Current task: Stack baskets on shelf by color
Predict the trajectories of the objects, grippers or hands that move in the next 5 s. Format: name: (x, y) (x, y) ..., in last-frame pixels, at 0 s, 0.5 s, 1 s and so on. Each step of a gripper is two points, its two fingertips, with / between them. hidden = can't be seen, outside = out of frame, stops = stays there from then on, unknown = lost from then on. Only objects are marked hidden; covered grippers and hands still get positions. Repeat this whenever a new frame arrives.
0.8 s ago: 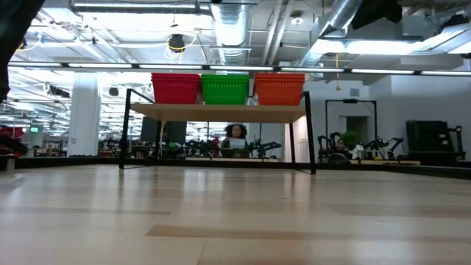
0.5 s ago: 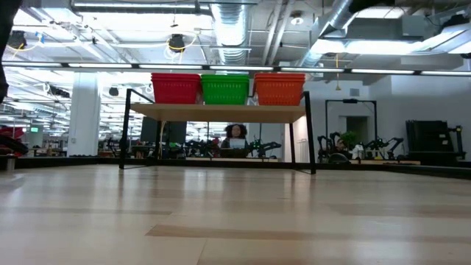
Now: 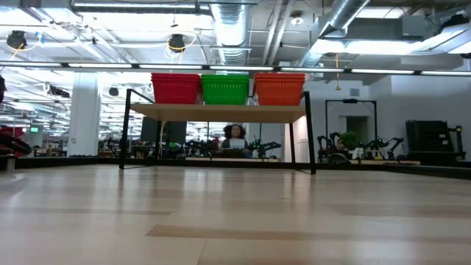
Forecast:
robot's left gripper: outside outside outside outside (118, 8)/outside (119, 31)/(110, 18) (118, 31)/(109, 18) (123, 52)/(117, 41) (123, 62)/(117, 51) (124, 67)/(119, 56) (124, 67)/(119, 56)
robot's right gripper: outside outside outside/(352, 5) (368, 17)/(366, 26) (377, 43)/(375, 51) (370, 67)/(366, 75) (367, 68)/(364, 75) (359, 90)/(359, 94) stops

